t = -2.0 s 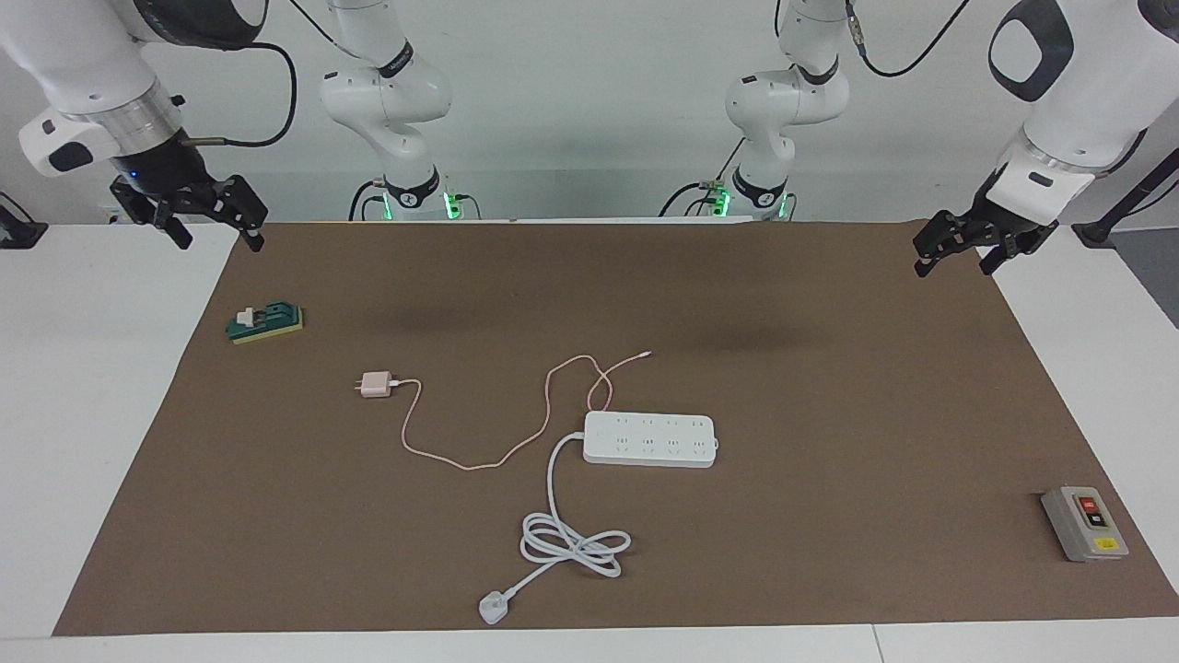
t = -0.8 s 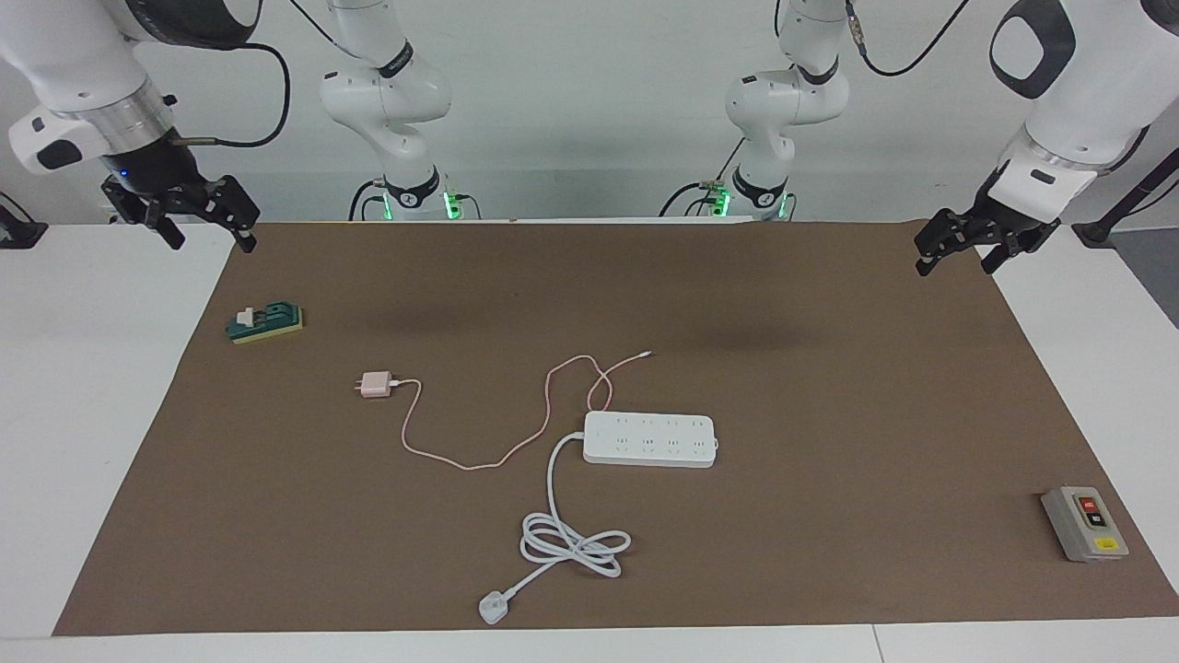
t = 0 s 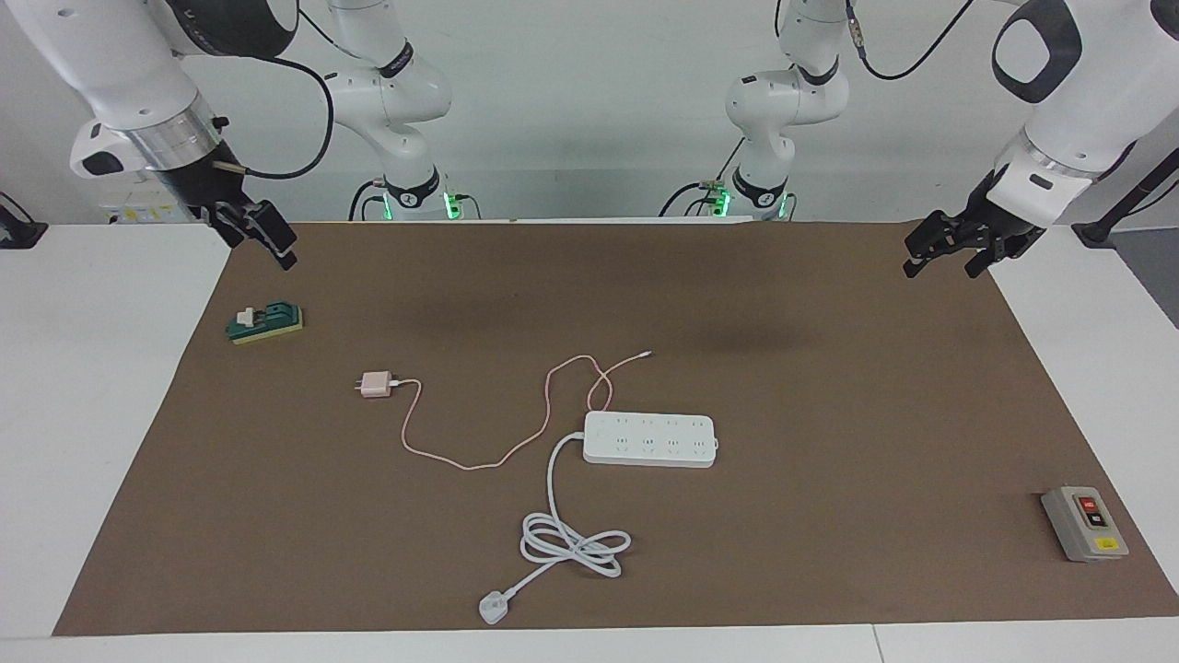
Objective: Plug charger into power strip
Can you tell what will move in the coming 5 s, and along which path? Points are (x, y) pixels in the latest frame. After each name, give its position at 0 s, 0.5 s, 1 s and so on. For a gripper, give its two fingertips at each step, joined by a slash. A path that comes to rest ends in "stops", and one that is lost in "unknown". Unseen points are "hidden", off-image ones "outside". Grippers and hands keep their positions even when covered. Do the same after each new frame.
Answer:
robot's left gripper: (912, 271)/(969, 271) (893, 276)/(948, 278) (871, 265)/(922, 273) (817, 254)/(847, 280) (805, 271)/(813, 308) (772, 277)/(770, 317) (741, 260)/(728, 298) (718, 258)/(702, 290) (712, 262)/(697, 294) (707, 262)/(691, 292) (703, 263)/(686, 293)
robot's right gripper: (237, 243)/(287, 264) (283, 264)/(305, 297) (297, 286)/(303, 326) (309, 315)/(304, 358) (322, 332)/(316, 378) (343, 355)/(335, 402) (363, 361)/(357, 406) (373, 362)/(370, 405) stops

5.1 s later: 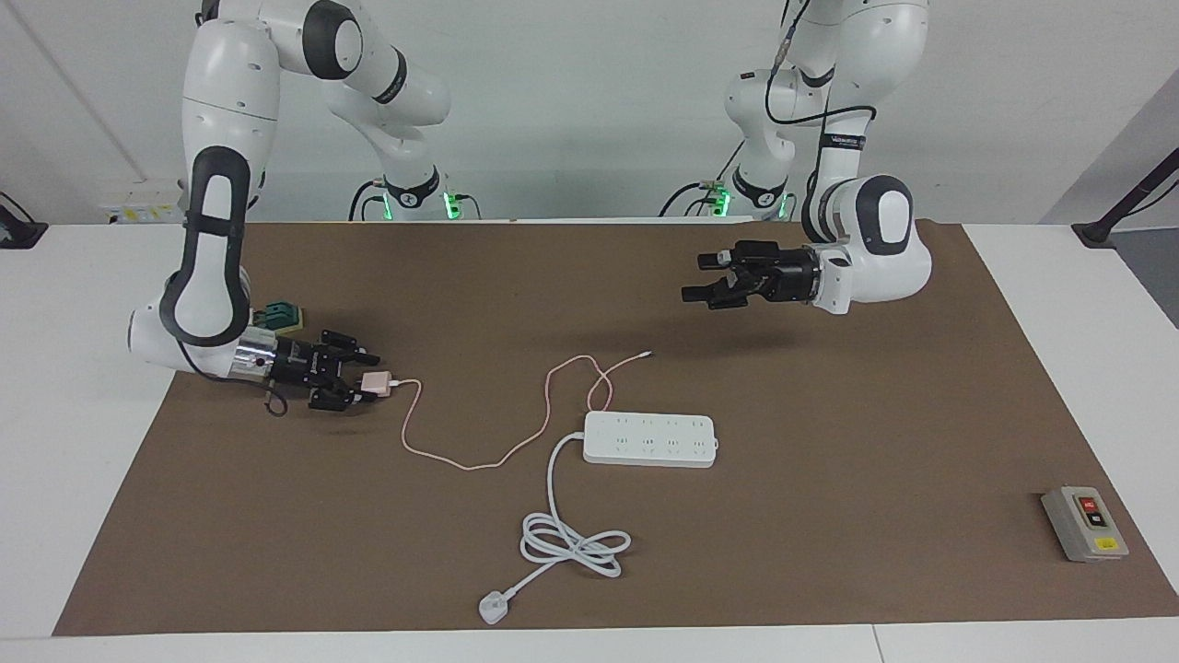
pink charger with cable: (376, 383) (378, 378) (379, 378) (403, 374) (458, 362) (535, 347) (608, 342) (650, 332) (664, 326) (663, 321) (658, 317)
robot's left gripper: (703, 264)/(686, 294) (694, 265)/(678, 296) (697, 282)/(684, 315) (698, 285)/(687, 321) (698, 294)/(690, 329) stops
robot's right gripper: (378, 363)/(376, 397) (381, 370)/(380, 391) (384, 371)/(381, 392) (404, 370)/(402, 392) (455, 352)/(454, 375) (540, 339)/(539, 363) (615, 332)/(613, 356) (657, 322)/(656, 345) (668, 319)/(668, 341) (664, 311)/(666, 333) (659, 308)/(661, 330)

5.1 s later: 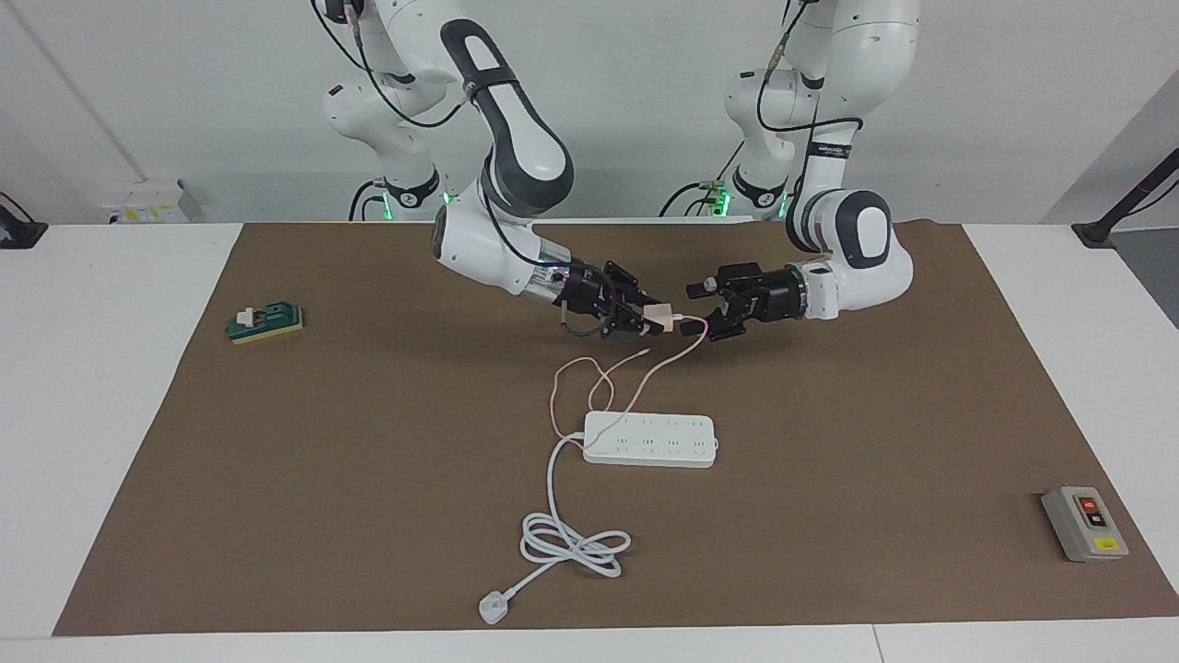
robot's left gripper: (692, 295)/(685, 330) (688, 302)/(684, 337) (672, 299)/(671, 334) (666, 296)/(665, 332) (658, 293)/(658, 329) (659, 297)/(660, 333) (660, 300)/(662, 335) (656, 304)/(658, 333) (652, 314)/(653, 326) stops

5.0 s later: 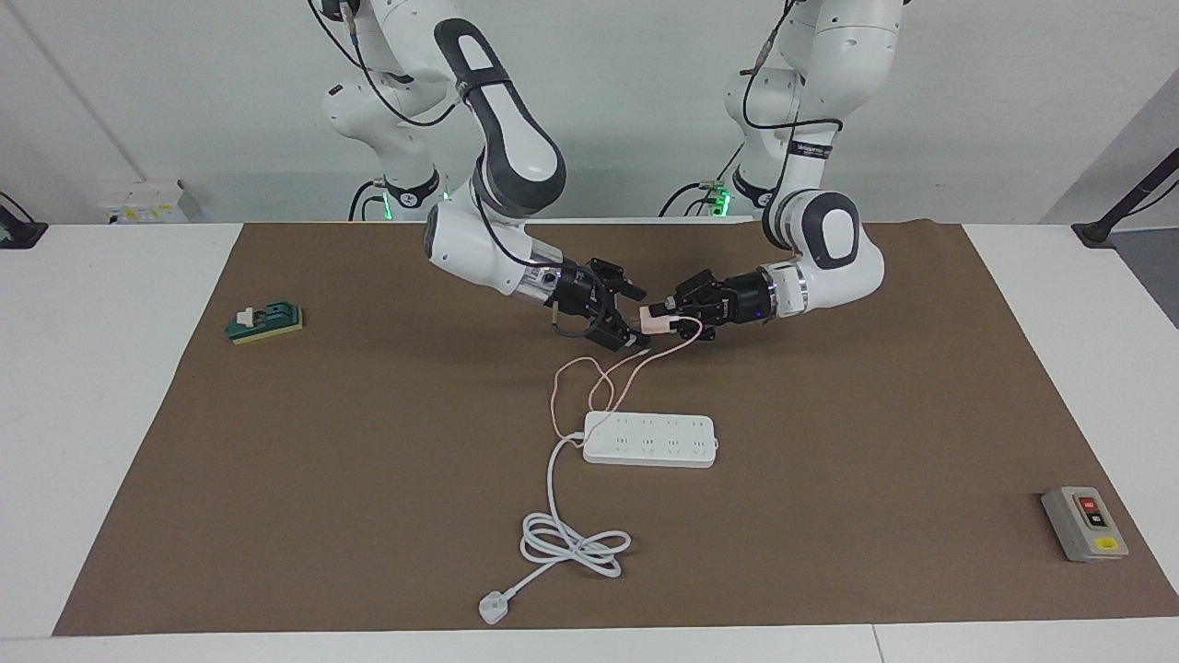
pink charger with cable: (656, 320) (700, 321) (791, 292) (802, 294) (762, 312) (735, 324) (739, 335) (743, 342) (744, 358) (738, 380) (726, 390)
robot's left gripper: (654, 315)/(655, 328) (701, 314)/(702, 326) (791, 286)/(799, 295) (797, 290)/(811, 287) (757, 317)/(768, 307) (729, 331)/(739, 320) (734, 338)/(744, 327) (740, 347)/(748, 335) (749, 363)/(753, 348) (742, 390)/(741, 374) (724, 400)/(721, 384)
robot's right gripper: (644, 298)/(648, 340) (587, 329)/(595, 367) (485, 372)/(502, 401) (351, 376)/(380, 396) (305, 330)/(353, 343) (301, 244)/(351, 251) (263, 257)/(313, 270) (239, 255)/(302, 260) (243, 234)/(308, 234) (226, 233)/(292, 234) (210, 247)/(275, 247)

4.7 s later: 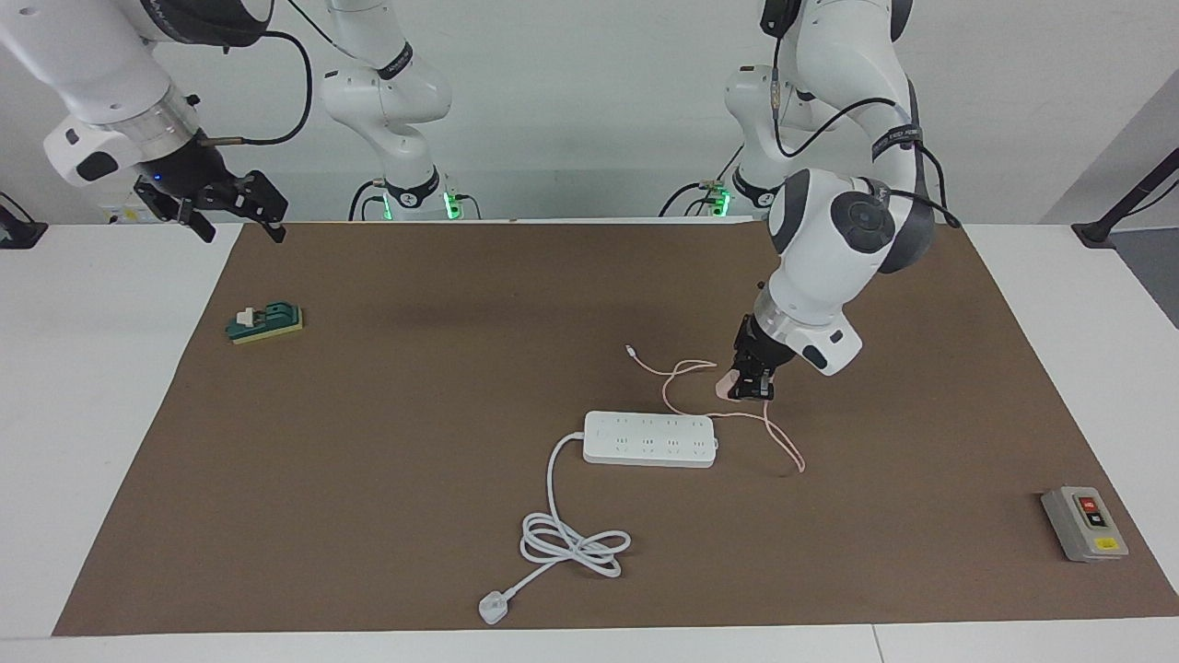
pink charger with cable: (733, 385) (723, 392) (724, 405) (714, 409) (709, 409) (709, 410) stops
robot's left gripper: (735, 395)/(733, 379) (723, 401)/(720, 385) (728, 415)/(725, 398) (718, 419)/(715, 402) (711, 419)/(709, 402) (712, 420)/(710, 403) (705, 420)/(704, 403) stops

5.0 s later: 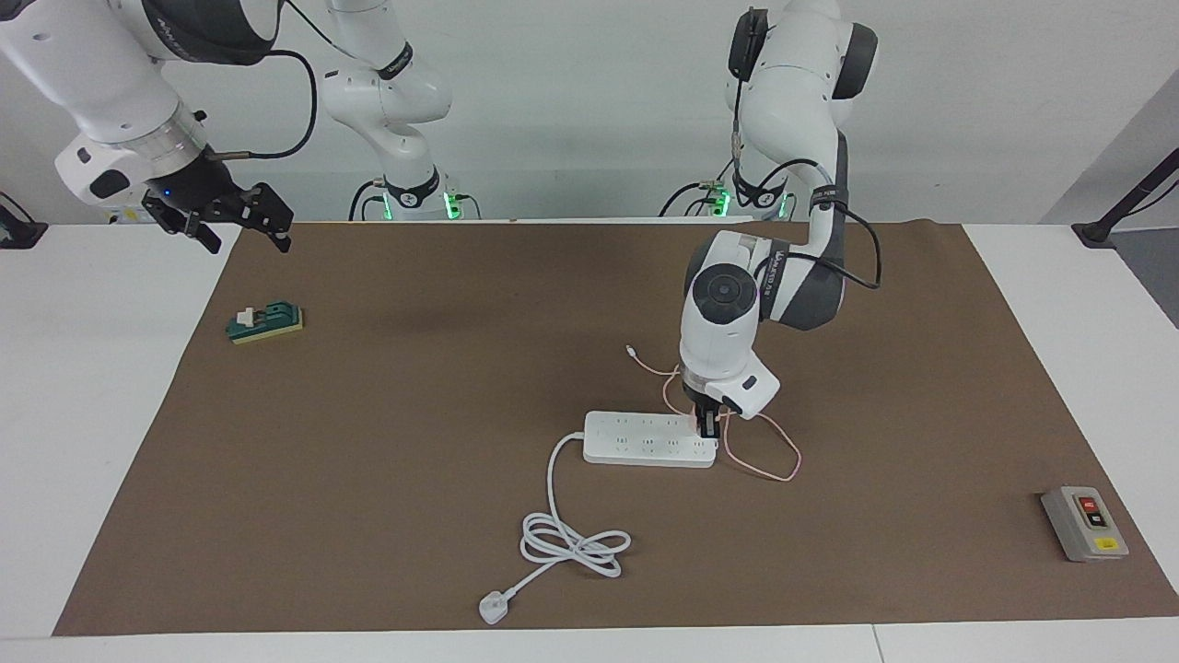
robot's left gripper: (704, 427)/(702, 411) (703, 427)/(702, 410) (703, 426)/(702, 410) (702, 425)/(700, 409) (701, 426)/(700, 410) (700, 427)/(700, 412) (700, 427)/(699, 412) (714, 427)/(711, 396) (734, 407)/(729, 358) (759, 402)/(769, 354) (836, 337)/(883, 312)

